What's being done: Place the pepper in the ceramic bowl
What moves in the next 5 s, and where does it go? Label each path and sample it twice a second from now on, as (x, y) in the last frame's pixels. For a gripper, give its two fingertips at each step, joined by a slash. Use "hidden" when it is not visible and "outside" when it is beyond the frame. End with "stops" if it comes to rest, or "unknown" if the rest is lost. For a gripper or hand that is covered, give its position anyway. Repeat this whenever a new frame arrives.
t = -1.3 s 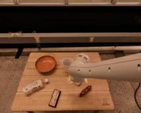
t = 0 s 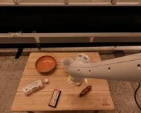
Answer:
dark red pepper: (85, 91) (85, 91) (85, 91) (85, 91) (85, 91) (86, 92) (87, 93) (85, 90) (79, 86) (70, 78) (63, 74)
robot's right gripper: (69, 82)/(85, 82) (69, 82)/(85, 82) (69, 82)/(86, 82) (75, 84)/(90, 88) (79, 86)/(93, 92) (82, 87)/(95, 94) (85, 90)/(90, 92) (87, 90)/(88, 90) (80, 83)/(81, 83) (68, 74)/(69, 74) (59, 69)/(60, 69)

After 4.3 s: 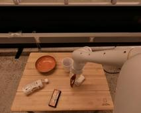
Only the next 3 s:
dark red pepper: (73, 80) (66, 76) (58, 71) (51, 67) (47, 64) (46, 62) (46, 64)
robot's right gripper: (73, 78)/(74, 78) (63, 71)/(64, 71) (56, 68)/(57, 68) (51, 66)/(52, 66) (43, 63)/(48, 62) (40, 61)/(49, 60) (40, 61)/(49, 60)

